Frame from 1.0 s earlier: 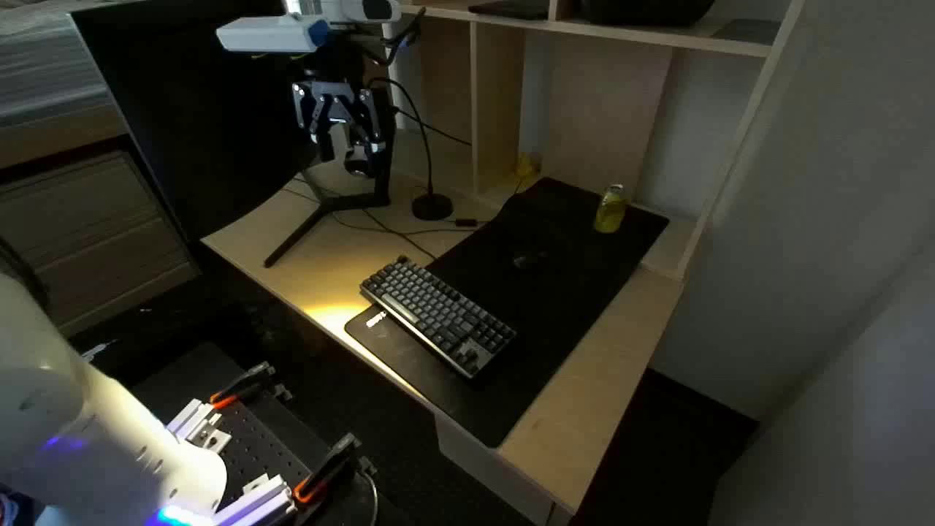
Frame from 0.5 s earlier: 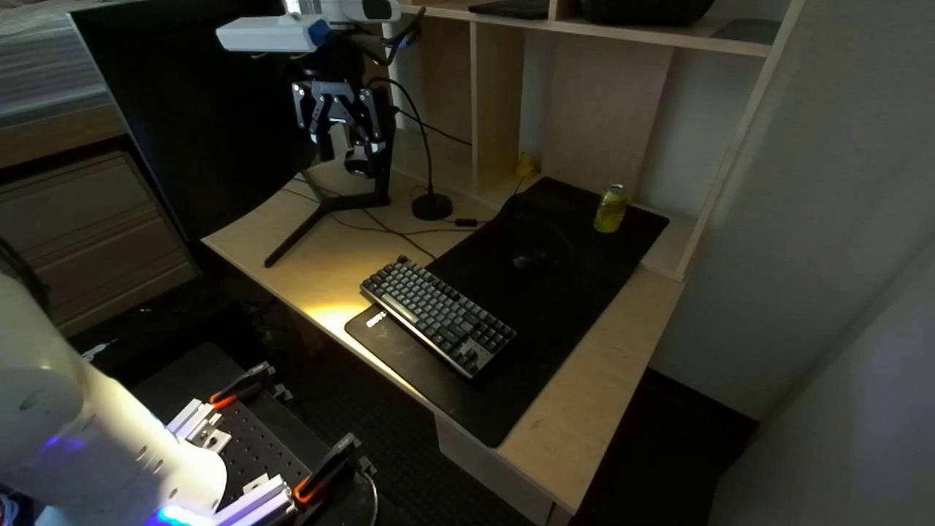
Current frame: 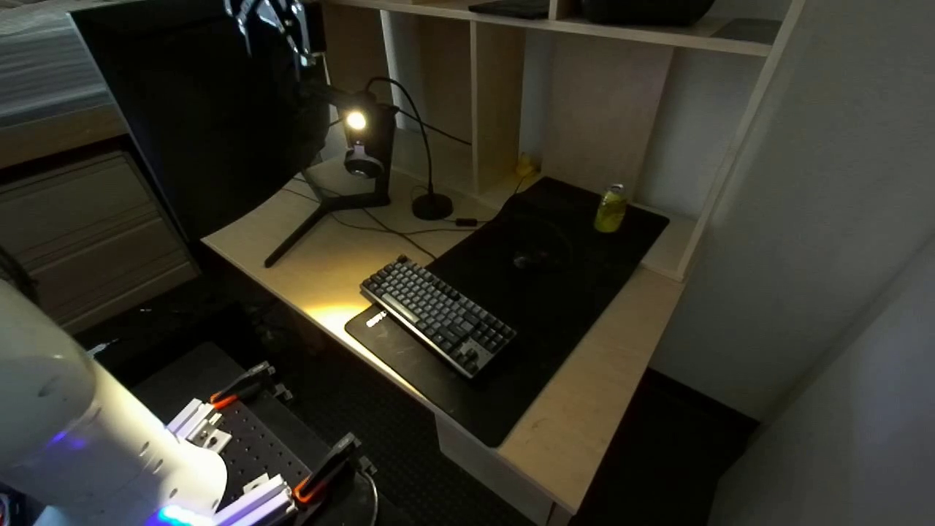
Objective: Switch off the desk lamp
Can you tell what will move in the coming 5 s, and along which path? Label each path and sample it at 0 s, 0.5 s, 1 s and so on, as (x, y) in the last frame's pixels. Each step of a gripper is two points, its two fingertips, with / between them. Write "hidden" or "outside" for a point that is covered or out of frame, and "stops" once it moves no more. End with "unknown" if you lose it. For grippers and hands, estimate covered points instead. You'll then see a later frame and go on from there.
robot gripper: (251, 57)/(302, 77) (274, 31)/(282, 33) (310, 46)/(315, 47) (396, 68)/(400, 69) (430, 85)/(435, 85) (463, 103)/(467, 102) (462, 141)/(466, 138) (462, 162)/(467, 159) (451, 197)/(454, 194) (450, 203)/(455, 200) (456, 216)/(460, 213)

